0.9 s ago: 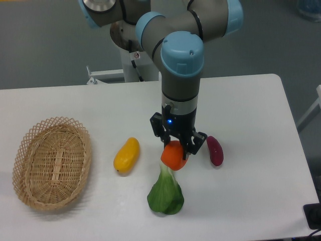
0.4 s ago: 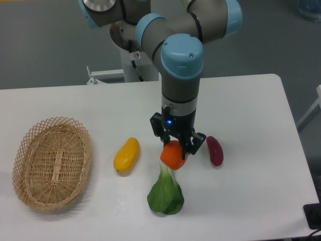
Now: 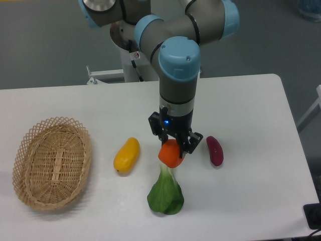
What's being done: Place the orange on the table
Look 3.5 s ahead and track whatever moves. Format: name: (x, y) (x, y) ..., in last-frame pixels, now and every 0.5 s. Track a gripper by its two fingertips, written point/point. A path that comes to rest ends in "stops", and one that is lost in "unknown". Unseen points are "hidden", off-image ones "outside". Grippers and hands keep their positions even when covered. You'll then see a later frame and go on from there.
orange fruit: (172, 154) (168, 155) (156, 171) (144, 184) (130, 192) (121, 198) stops
gripper: (180, 155)/(166, 147) (178, 156)/(164, 149) (167, 167)/(153, 162) (149, 187)/(135, 182) (134, 193)/(121, 188) (130, 197)/(116, 191) (130, 198)/(115, 191) (135, 198)/(110, 187)

